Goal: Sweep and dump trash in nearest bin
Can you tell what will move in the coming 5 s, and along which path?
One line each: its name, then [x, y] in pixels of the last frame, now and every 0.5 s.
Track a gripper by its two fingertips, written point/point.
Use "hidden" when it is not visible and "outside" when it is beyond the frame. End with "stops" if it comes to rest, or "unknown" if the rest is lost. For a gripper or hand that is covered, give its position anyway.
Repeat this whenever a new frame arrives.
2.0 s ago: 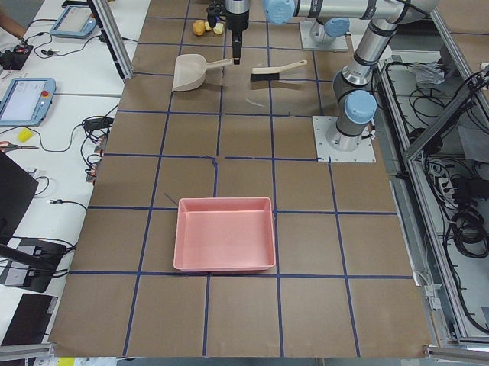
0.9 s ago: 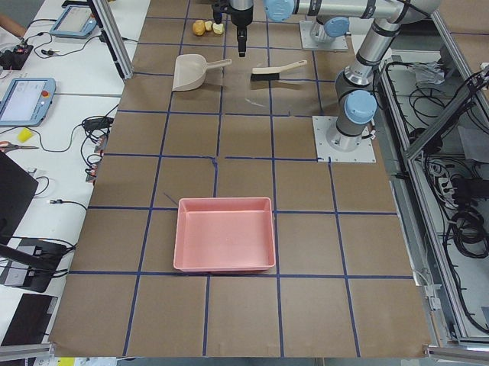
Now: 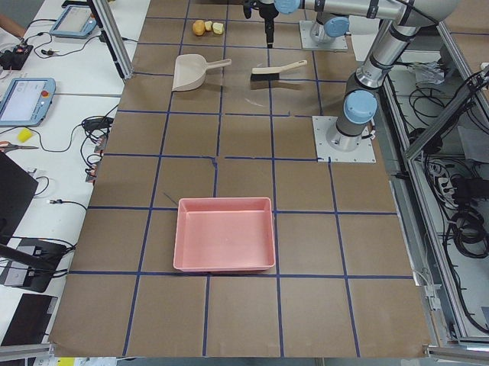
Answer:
robot's left gripper: [270, 49]/[269, 34] [273, 55]/[270, 42] [281, 61]/[278, 48] [286, 61]/[283, 49] [286, 64]/[283, 52] [290, 70]/[287, 58] [294, 70]/[290, 58] [295, 72]/[291, 60] [294, 71]/[291, 63] [292, 69]/[291, 65] [291, 66]/[290, 63]

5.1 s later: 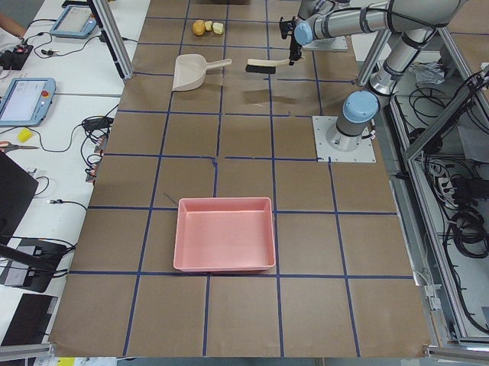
beige hand brush with black bristles: [268, 65] [256, 74] [245, 84] [235, 91] [235, 91] [235, 91] [235, 91] [235, 91] [235, 90] [235, 89] [227, 74]
beige dustpan: [193, 71] [193, 71] [193, 71] [193, 71] [193, 71] [193, 71] [193, 71] [193, 71] [191, 61] [189, 50] [192, 34]
robot's left gripper: [290, 66]/[290, 63] [280, 69]/[279, 66] [264, 82]/[263, 79] [258, 91]/[258, 87] [259, 91]/[258, 87] [259, 91]/[258, 87] [259, 91]/[258, 86] [259, 90]/[258, 86] [259, 90]/[259, 86] [259, 90]/[259, 86] [252, 75]/[252, 71]
robot's right gripper: outside outside [238, 8]/outside [230, 39]/[229, 30] [225, 62]/[224, 52] [223, 70]/[222, 60] [221, 71]/[221, 61] [220, 70]/[219, 62] [218, 68]/[218, 64] [213, 55]/[213, 52] [218, 16]/[217, 12]

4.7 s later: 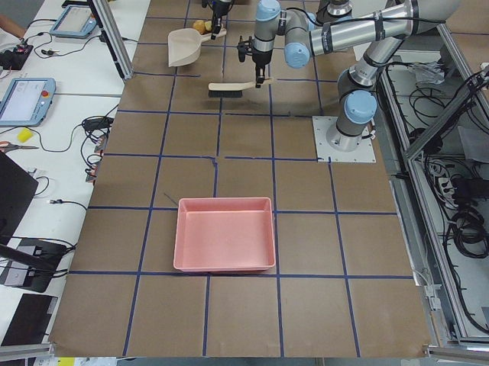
beige hand brush with black bristles: [235, 88] [221, 63] [208, 38] [204, 35] [201, 33] [212, 31] [223, 29] [225, 20] [222, 15] [218, 12] [212, 15]
beige dustpan: [188, 46] [195, 25] [202, 5] [205, 3] [208, 2] [210, 5] [211, 8] [210, 10] stops
robot's left gripper: [258, 88]/[257, 84] [243, 62]/[244, 58] [229, 41]/[230, 37] [224, 36]/[224, 33] [220, 36]/[221, 32] [229, 36]/[230, 33] [242, 32]/[243, 29] [243, 24]/[244, 21] [244, 14]/[245, 11] [246, 10]/[247, 7] [229, 18]/[230, 15]
robot's right gripper: [213, 40]/[213, 36] [223, 1]/outside outside outside outside outside outside outside outside stops

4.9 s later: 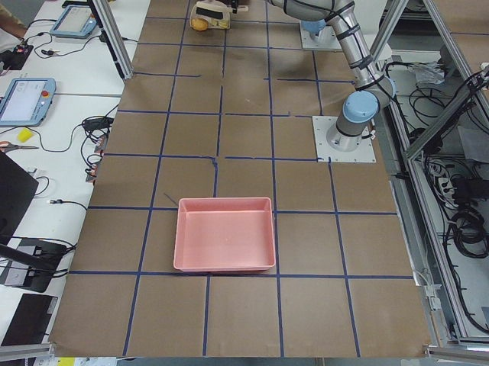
beige hand brush with black bristles: [215, 11] [205, 27] [205, 25] [207, 20] [208, 19] [208, 21] [208, 23] [220, 35] [237, 50] [252, 63] [255, 64]
orange-brown lump: [199, 24] [199, 24] [199, 23] [199, 21] [199, 18] [199, 14] [199, 10] hidden hidden hidden hidden
small yellow scrap: [212, 21] [212, 22] hidden hidden hidden hidden [210, 11] hidden hidden hidden hidden
robot's left gripper: [235, 14]/[236, 11] [222, 29]/[223, 26] [221, 39]/[222, 36] [224, 30]/[225, 27] [230, 20]/[231, 17] [235, 15]/[237, 12] [230, 22]/[231, 19] [234, 43]/[235, 40] [256, 57]/[257, 54] [276, 60]/[276, 57] [281, 64]/[281, 61]

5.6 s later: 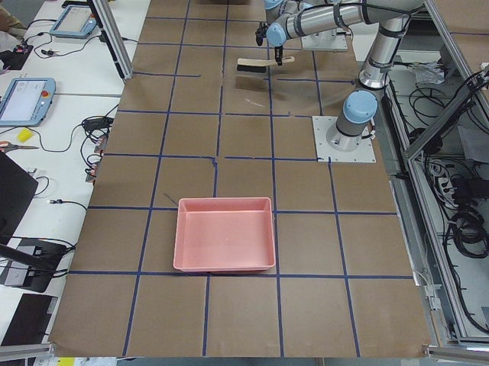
beige hand brush with black bristles: [258, 65] [260, 69] [262, 72] [265, 72] [268, 72] [271, 72] [273, 72] [274, 72] stops
beige dustpan: hidden hidden hidden hidden hidden [206, 7] [201, 12] [197, 16] [195, 15] [193, 14] [190, 18]
robot's left gripper: [280, 66]/[280, 62] [281, 70]/[281, 66] [282, 72]/[282, 68] [282, 72]/[282, 68] [288, 69]/[287, 65] [295, 70]/[294, 67] [296, 70]/[296, 67] [296, 70]/[296, 67] [295, 72]/[295, 61] [290, 67]/[289, 53] [270, 61]/[272, 48]
robot's right gripper: outside outside outside outside outside outside outside outside outside outside [215, 4]/[214, 2]

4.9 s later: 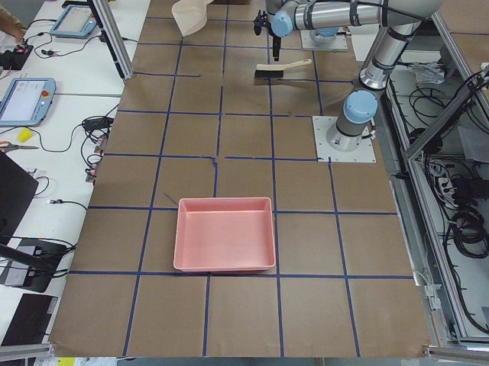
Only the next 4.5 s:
beige dustpan: [191, 14] [188, 28] [190, 51] [192, 61] [194, 67] stops
robot's left gripper: [277, 61]/[278, 48] [254, 59]/[257, 46] [235, 61]/[240, 46] [239, 63]/[242, 48] [240, 65]/[243, 50] [241, 69]/[243, 55] [241, 75]/[244, 61] [235, 70]/[238, 55] [230, 61]/[233, 45] [231, 61]/[234, 45]
robot's right gripper: [216, 1]/outside [213, 17]/[212, 14] [214, 43]/[214, 40] [218, 58]/[218, 54] [218, 62]/[218, 59] [218, 63]/[218, 59] [217, 64]/[218, 55] [216, 39]/[217, 27] outside outside

